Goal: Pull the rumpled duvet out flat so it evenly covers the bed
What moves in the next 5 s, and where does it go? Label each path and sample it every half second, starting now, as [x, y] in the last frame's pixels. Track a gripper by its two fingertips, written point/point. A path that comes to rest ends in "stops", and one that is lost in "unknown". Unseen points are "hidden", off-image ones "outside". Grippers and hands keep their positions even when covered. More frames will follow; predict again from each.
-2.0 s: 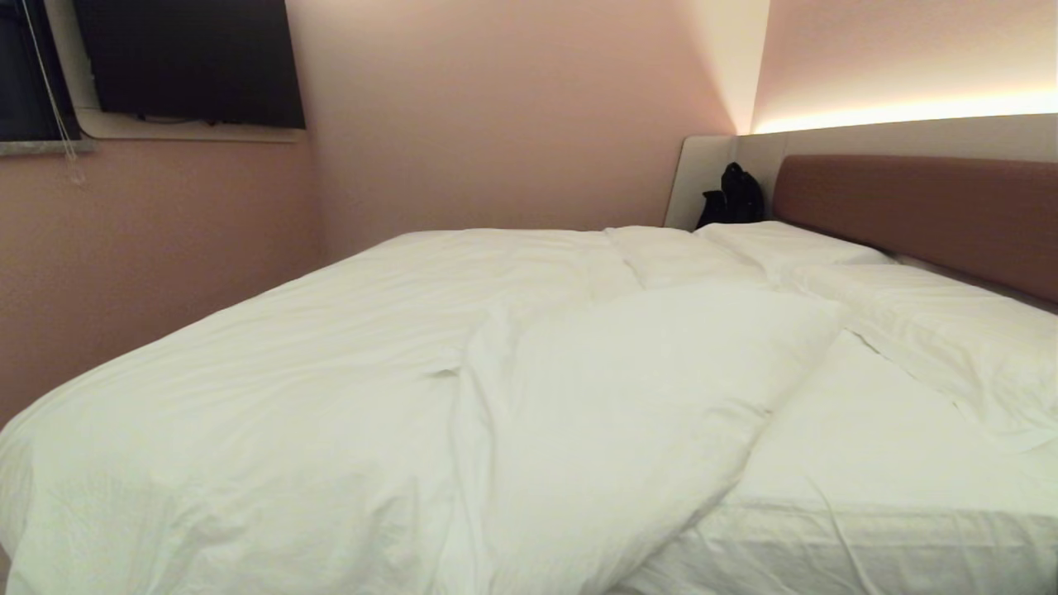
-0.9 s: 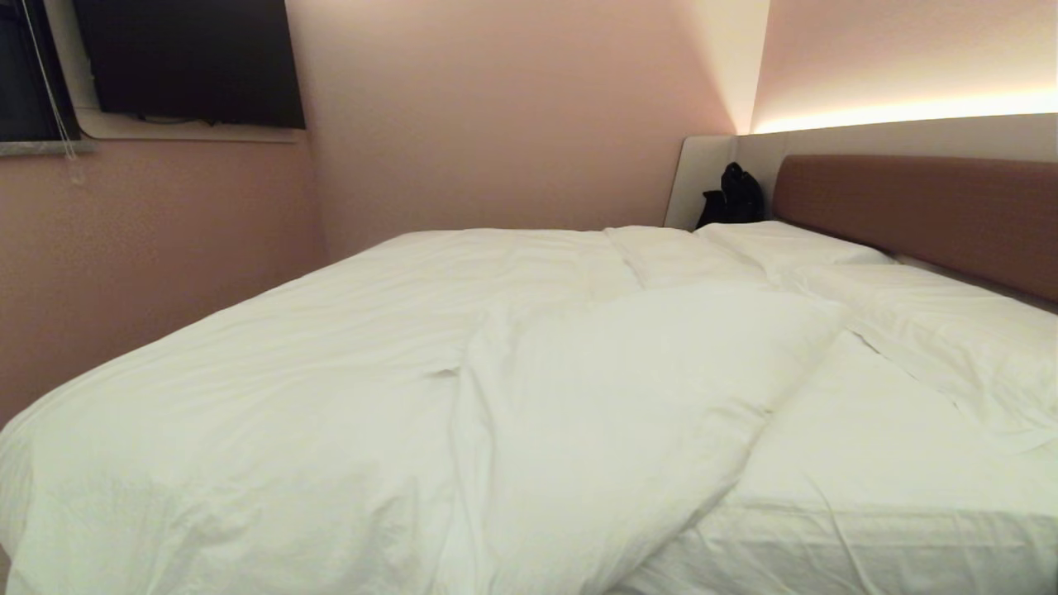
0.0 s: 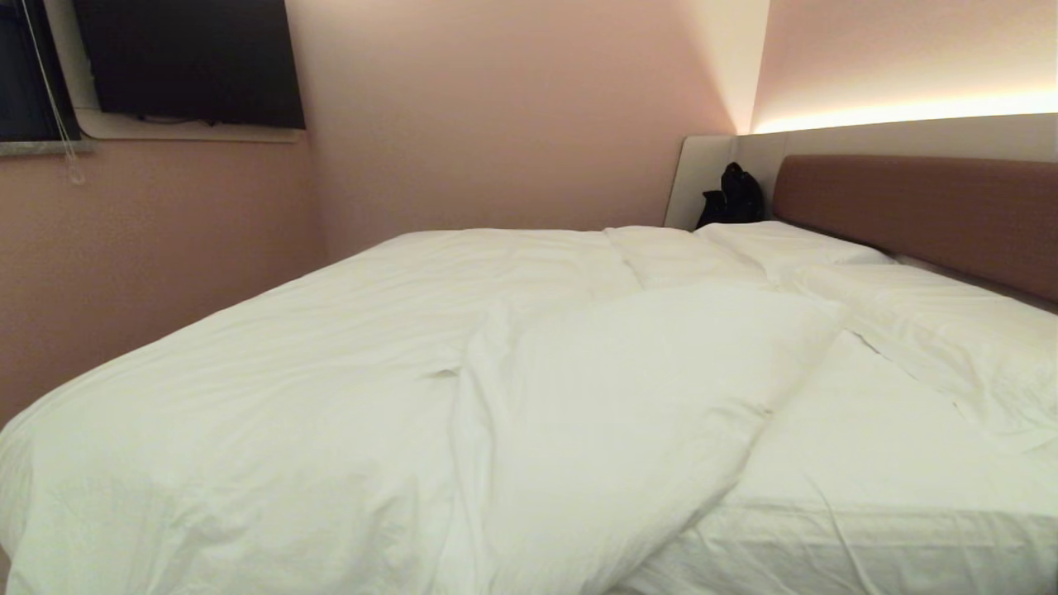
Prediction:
robot's right gripper: outside outside [932, 281]/[932, 281] [758, 272]/[759, 272] [681, 303]/[682, 303] [660, 320]/[660, 320] [646, 329]/[665, 325] [626, 344]/[665, 331] [617, 391]/[661, 375] [618, 414]/[660, 398] [632, 406]/[647, 401]

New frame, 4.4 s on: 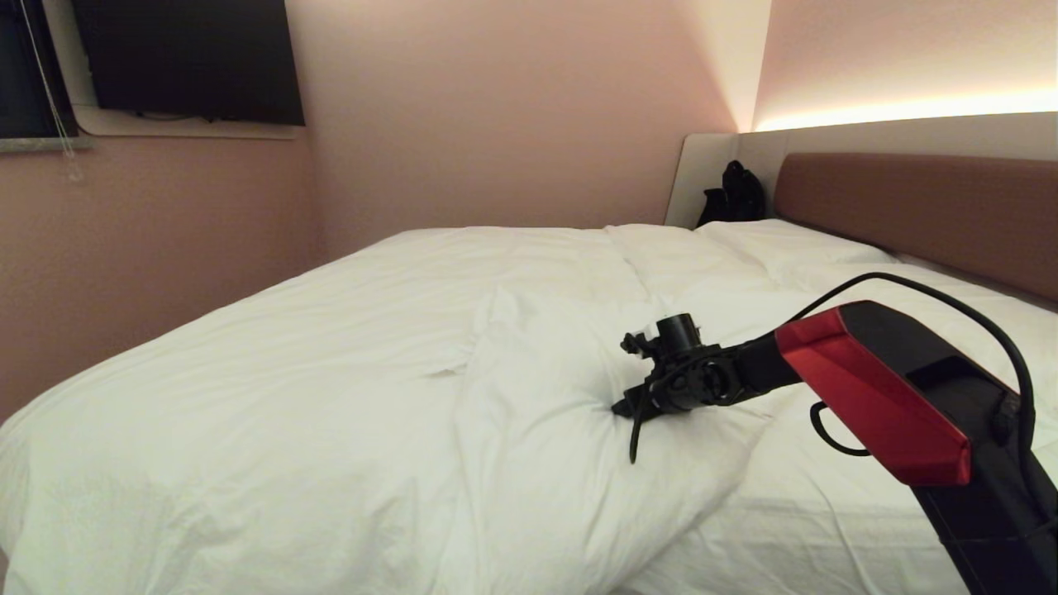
white duvet: [430, 413] [430, 413] [431, 413] [433, 414] [438, 415] [453, 421] stops
robot's right gripper: [617, 412]/[661, 395] [628, 409]/[651, 401] [640, 393]/[641, 393] [657, 368]/[658, 368] [724, 395]/[724, 395] [816, 448]/[817, 448] [842, 457]/[842, 457] [792, 348]/[817, 343] [683, 300]/[731, 293] [616, 337]/[667, 330] [589, 376]/[640, 365]

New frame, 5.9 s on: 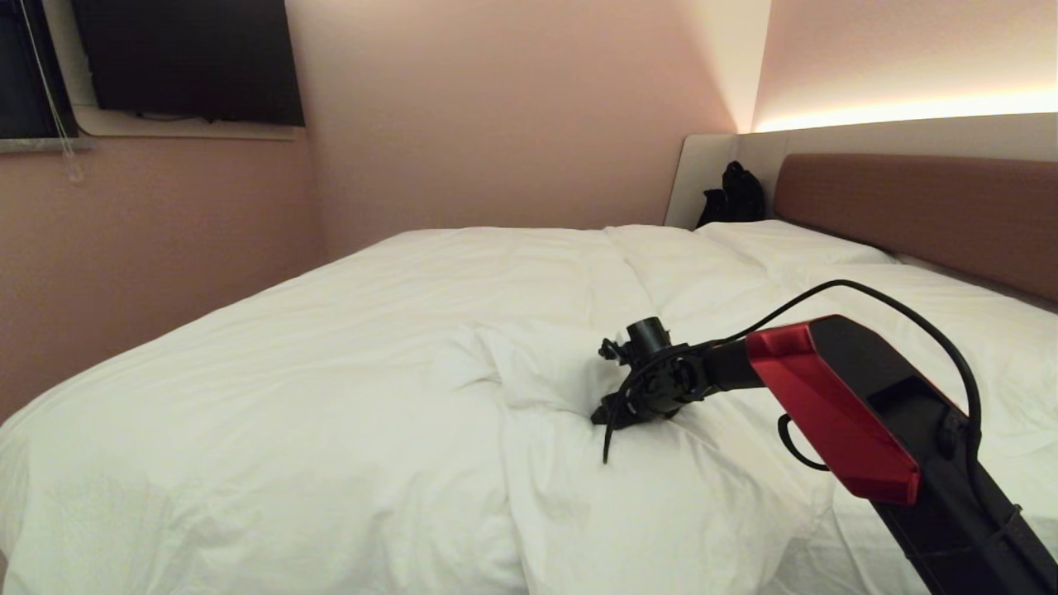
white duvet: [458, 423] [458, 423] [459, 423] [466, 424] [477, 426] [494, 428] [506, 431] stops
robot's right gripper: [600, 425]/[640, 412] [611, 426]/[632, 419] [628, 401]/[629, 401] [673, 376]/[674, 376] [777, 396]/[778, 396] [916, 487]/[917, 487] [936, 548]/[976, 536] outside [939, 496]/[1038, 488] [957, 439]/[1028, 465] [1042, 488]/[1043, 489]

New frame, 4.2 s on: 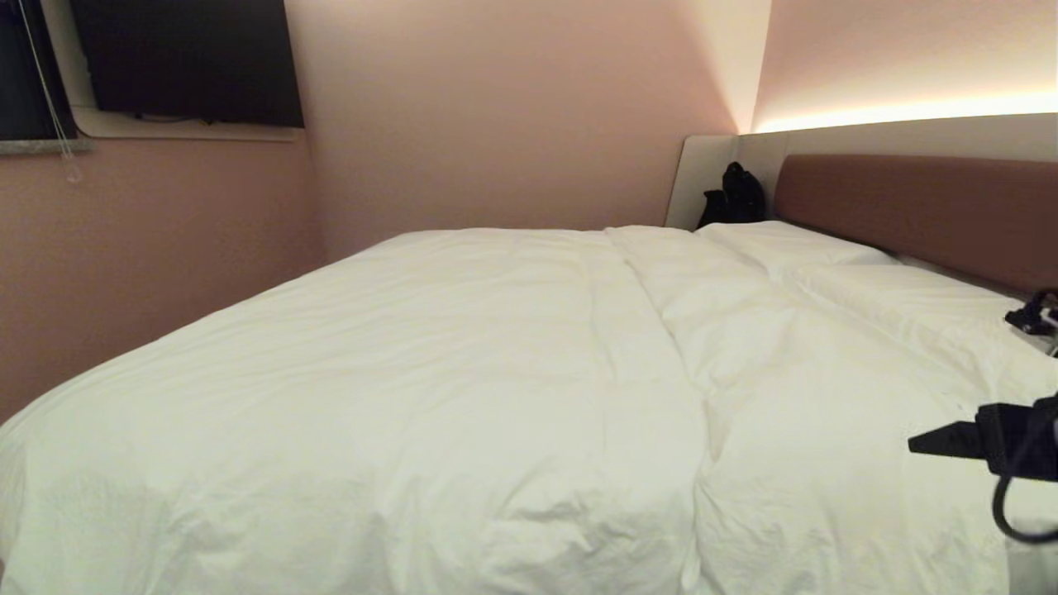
robot's right gripper: [909, 444]/[1011, 458] [979, 447]/[1026, 469] outside outside outside outside outside outside outside outside outside

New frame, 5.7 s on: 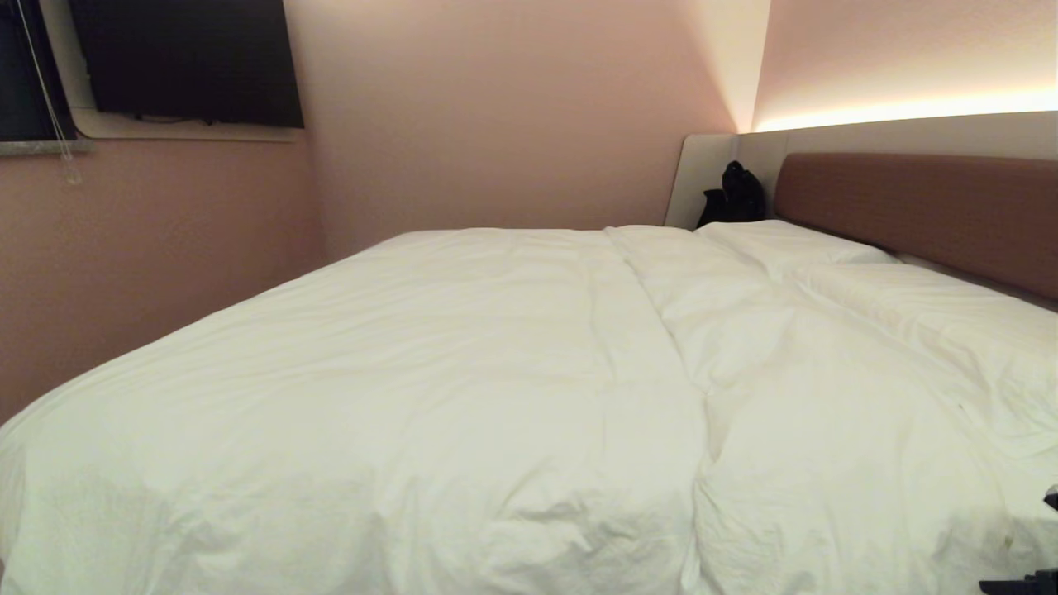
white duvet: [511, 433] [511, 433] [511, 433] [511, 433] [511, 432] [507, 431] [501, 430] [495, 430] [487, 429] [477, 428] [476, 429]
robot's right gripper: [976, 586]/[1020, 580] [939, 523]/[993, 518] [917, 514]/[964, 511] [926, 509]/[927, 509] [924, 474]/[925, 474] [886, 403]/[887, 403] [848, 378]/[848, 378] [806, 354]/[807, 354] [760, 318]/[761, 318] [742, 301]/[743, 301] [742, 340]/[744, 340]

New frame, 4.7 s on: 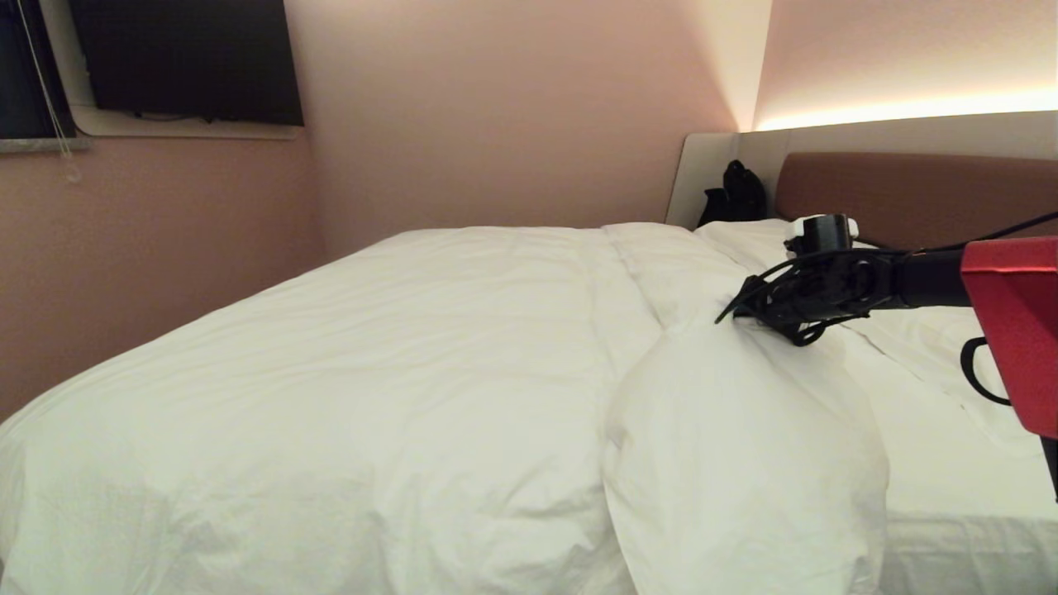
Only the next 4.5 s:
white duvet: [474, 428] [477, 429] [479, 430] [482, 430] [486, 431] [492, 432] [500, 433] [509, 435] stops
robot's right gripper: [741, 313]/[742, 314] [738, 345]/[750, 351] [738, 338]/[778, 352] [750, 296]/[808, 318] [777, 322]/[853, 342] [830, 419]/[877, 430] [890, 494]/[891, 494] [910, 524]/[910, 524] [934, 593]/[934, 593] [891, 576]/[944, 579]

